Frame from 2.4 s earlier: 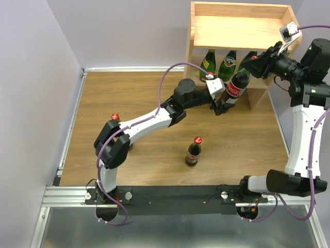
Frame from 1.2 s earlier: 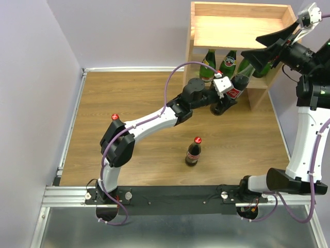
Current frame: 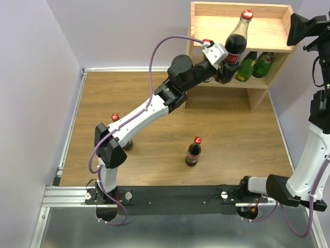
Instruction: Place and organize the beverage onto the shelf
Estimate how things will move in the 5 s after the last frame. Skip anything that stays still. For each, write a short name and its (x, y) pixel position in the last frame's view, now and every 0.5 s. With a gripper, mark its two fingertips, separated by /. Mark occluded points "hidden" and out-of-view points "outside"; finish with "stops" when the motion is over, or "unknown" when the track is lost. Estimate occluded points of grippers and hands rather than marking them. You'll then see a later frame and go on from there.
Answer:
Coca-Cola glass bottle: (235, 50) (223, 29) (216, 16) (215, 16) (215, 16) (214, 16) stops
robot's left gripper: (231, 49)/(241, 63) (220, 11)/(235, 24) (214, 16)/(229, 26) (209, 13)/(225, 21) (207, 11)/(223, 19) (208, 11)/(224, 18) (208, 11)/(224, 18) (208, 11)/(224, 18) stops
robot's right gripper: (295, 13)/outside (279, 39)/(308, 38) (256, 66)/(279, 64) (240, 65)/(257, 57) (236, 31)/(247, 19) (222, 20)/(230, 3) (210, 15)/(218, 1) (206, 10)/outside (206, 7)/outside stops

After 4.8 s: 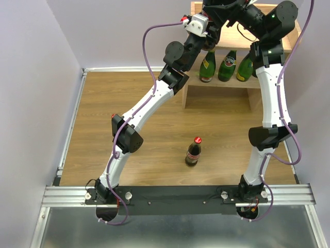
Coca-Cola glass bottle: (212, 16) (212, 15) (212, 15) (212, 15) (212, 15) (214, 14) (218, 12) (221, 12) (223, 12) (225, 12) (226, 13)
robot's left gripper: (206, 10)/(222, 16) (206, 9)/(222, 17) (206, 10)/(222, 17) (206, 10)/(222, 17) (205, 10)/(222, 19) (205, 10)/(224, 20) (205, 11)/(224, 21) (204, 12)/(223, 22) (199, 13)/(219, 24) (195, 15)/(215, 26) (190, 17)/(211, 28)
robot's right gripper: (205, 6)/outside (205, 8)/outside (204, 8)/outside (204, 9)/outside (204, 9)/outside (206, 7)/outside (210, 3)/outside outside outside outside (218, 8)/outside

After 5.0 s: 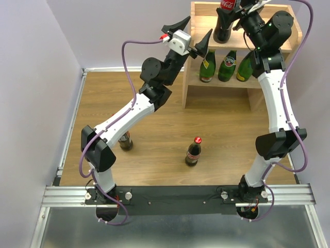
Coca-Cola glass bottle: (226, 13) (227, 13) (241, 13) (266, 15) (283, 15) (285, 13) stops
robot's left gripper: (190, 17)/(211, 28) (183, 24)/(203, 36) (169, 39)/(189, 50) (162, 49)/(182, 60) (157, 54)/(177, 65) (156, 57)/(175, 68) (154, 59)/(174, 70) (152, 60)/(172, 71) (152, 60)/(171, 71) (150, 60)/(169, 72) (148, 61)/(168, 73)
robot's right gripper: (218, 8)/outside (215, 18)/(230, 10) (223, 19)/(239, 12) (258, 19)/(275, 16) (270, 20)/(287, 18) (271, 16)/(288, 14) (268, 16)/(291, 12) (273, 7)/(298, 4) (278, 1)/outside outside outside

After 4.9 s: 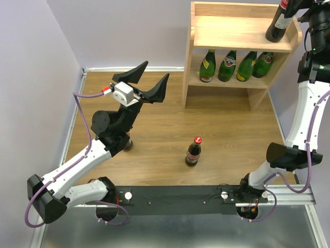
Coca-Cola glass bottle: (193, 152) (193, 152) (193, 152) (193, 152) (193, 152) (193, 152) (194, 152) (199, 144) (206, 132) (206, 122) (204, 115)
robot's left gripper: (149, 61)/(168, 72) (157, 60)/(175, 77) (170, 98)/(179, 118) (189, 135)/(191, 154) (192, 137)/(196, 154) (194, 133)/(199, 149) (204, 141)/(205, 145) (208, 130)/(210, 136) (217, 116)/(220, 122) (216, 104)/(219, 109) (210, 92)/(214, 97)
robot's right gripper: outside (291, 20)/(328, 10) (233, 122)/(243, 104) (221, 153)/(223, 136) (219, 156)/(220, 138) (218, 155)/(219, 138) (218, 157)/(219, 139) (214, 158)/(214, 139) (211, 145)/(209, 126) (211, 135)/(209, 117) (202, 129)/(203, 110)

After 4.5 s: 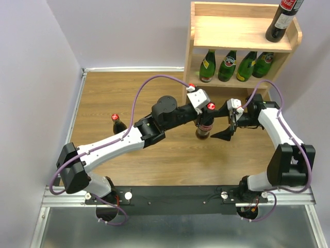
Coca-Cola glass bottle: (206, 122) (204, 115) (202, 107) (201, 101) (202, 98) (203, 97) (205, 96) (208, 79) (217, 51) (233, 26) (244, 12)
robot's left gripper: (216, 104)/(219, 109) (210, 92)/(214, 97) (208, 85)/(212, 89) (207, 77)/(212, 81) (206, 73)/(211, 77) (200, 62)/(209, 70) (194, 61)/(205, 70) (174, 72)/(186, 80) (161, 87)/(172, 94) (149, 96)/(159, 102) (142, 98)/(154, 103)
robot's right gripper: (211, 135)/(209, 117) (202, 129)/(203, 110) (193, 118)/(197, 99) (191, 110)/(196, 93) (191, 107)/(195, 93) (191, 107)/(195, 95) (191, 108)/(195, 96) (192, 91)/(197, 79) (200, 59)/(208, 46) (221, 25)/(233, 15) (228, 13)/(242, 6)

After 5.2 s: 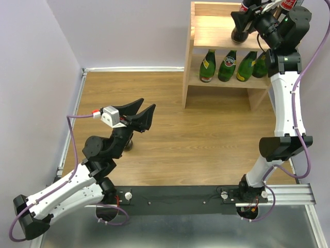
Coca-Cola glass bottle: (247, 12) (256, 11) (258, 13) stops
robot's left gripper: (144, 98)/(155, 104) (145, 100)/(156, 105) (145, 100)/(155, 105) (144, 101)/(154, 106) (143, 101)/(154, 106) (142, 101)/(153, 106) (143, 99)/(154, 105) (130, 93)/(143, 96) (125, 108)/(137, 107) (122, 121)/(134, 117) (115, 127)/(130, 123)
robot's right gripper: (233, 11)/(247, 5) (242, 8)/(259, 3) (245, 10)/(261, 7) (245, 4)/outside (247, 1)/outside outside outside (251, 44)/(280, 26) (208, 123)/(214, 110) (205, 130)/(210, 118) (205, 130)/(210, 118)

